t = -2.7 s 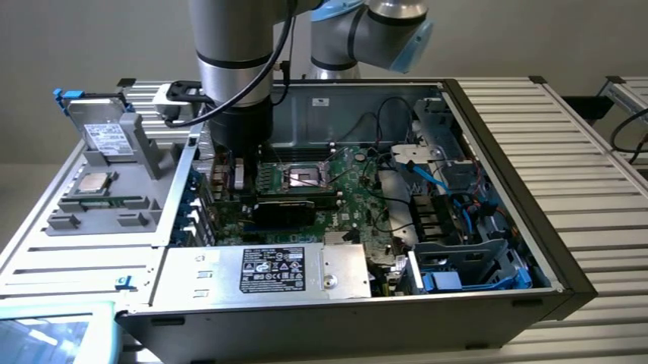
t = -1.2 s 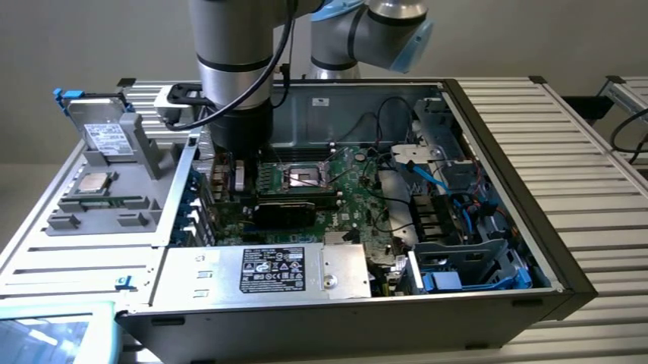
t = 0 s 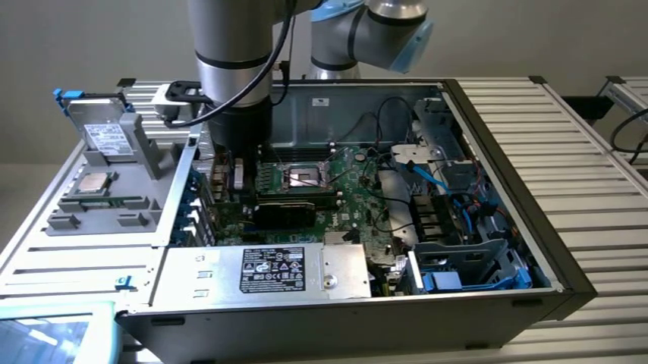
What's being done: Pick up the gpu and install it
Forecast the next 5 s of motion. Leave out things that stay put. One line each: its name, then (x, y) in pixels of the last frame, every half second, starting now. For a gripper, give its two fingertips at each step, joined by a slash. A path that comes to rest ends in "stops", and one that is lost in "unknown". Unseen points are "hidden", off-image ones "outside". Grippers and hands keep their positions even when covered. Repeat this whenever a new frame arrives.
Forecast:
gripper: (248, 200)/(248, 200) (247, 195)/(247, 196) (257, 195)/(257, 196) (273, 196)/(273, 197) (288, 197)/(288, 198) (299, 197)/(299, 198) stops

